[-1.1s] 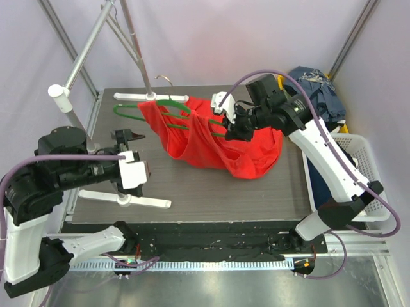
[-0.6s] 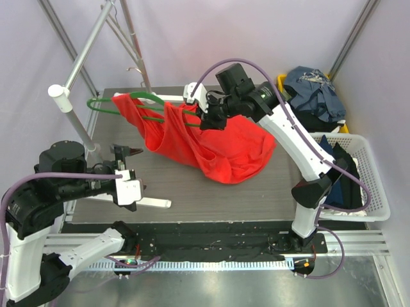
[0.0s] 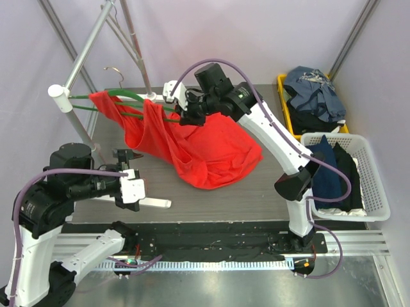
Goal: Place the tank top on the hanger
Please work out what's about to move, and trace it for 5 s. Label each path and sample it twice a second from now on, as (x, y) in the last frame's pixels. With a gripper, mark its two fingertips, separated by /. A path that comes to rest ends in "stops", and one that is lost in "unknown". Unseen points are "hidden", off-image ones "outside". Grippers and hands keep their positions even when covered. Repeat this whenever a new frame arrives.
red tank top: (187, 141) (176, 134) (170, 133) (172, 136) (173, 138) (176, 140) (177, 140) (177, 140) (177, 139) (176, 138) (175, 136)
green hanger with metal hook: (123, 104) (110, 84) (101, 78) (103, 87) (110, 96) (114, 102) (117, 103) (118, 102) (119, 101) (115, 97) (111, 92)
robot's left gripper: (145, 156)/(148, 188) (145, 148)/(151, 181) (149, 120)/(160, 152) (142, 101)/(152, 134) (143, 104)/(138, 127) (144, 97)/(136, 115) (146, 99)/(143, 105) (148, 96)/(145, 103) (149, 96)/(145, 103) (149, 89)/(146, 97) (140, 76)/(137, 85)
robot's right gripper: (181, 122)/(181, 121) (167, 101)/(167, 100) (157, 103)/(157, 102) (163, 115)/(163, 115) (167, 118)/(167, 118) (170, 122)/(170, 122) (174, 125)/(174, 124) (175, 124)/(175, 124) (176, 126)/(176, 117) (181, 136)/(183, 110) (203, 132)/(208, 104)

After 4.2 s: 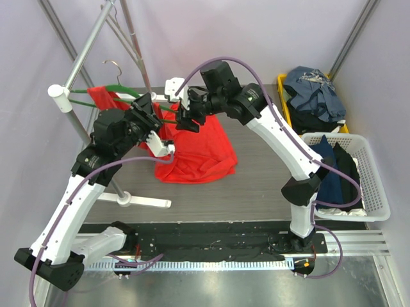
green hanger with metal hook: (119, 101) (114, 95) (109, 90) (105, 86) (110, 91) (114, 97) (117, 100) (118, 101) stops
robot's left gripper: (149, 96)/(145, 103) (147, 85)/(144, 93) (131, 72)/(130, 82) (125, 77)/(123, 86) (126, 83)/(124, 92) (126, 85)/(123, 106) (128, 96)/(124, 117) (133, 111)/(130, 133) (141, 133)/(147, 161) (155, 154)/(164, 185) (159, 176)/(167, 203)
robot's right gripper: (176, 129)/(177, 112) (189, 137)/(192, 110) (211, 132)/(216, 103) (217, 136)/(223, 108) (218, 136)/(223, 108) (217, 136)/(223, 108) (217, 136)/(223, 108) (218, 137)/(224, 109) (233, 154)/(238, 127) (257, 178)/(263, 151) (272, 201)/(279, 174)

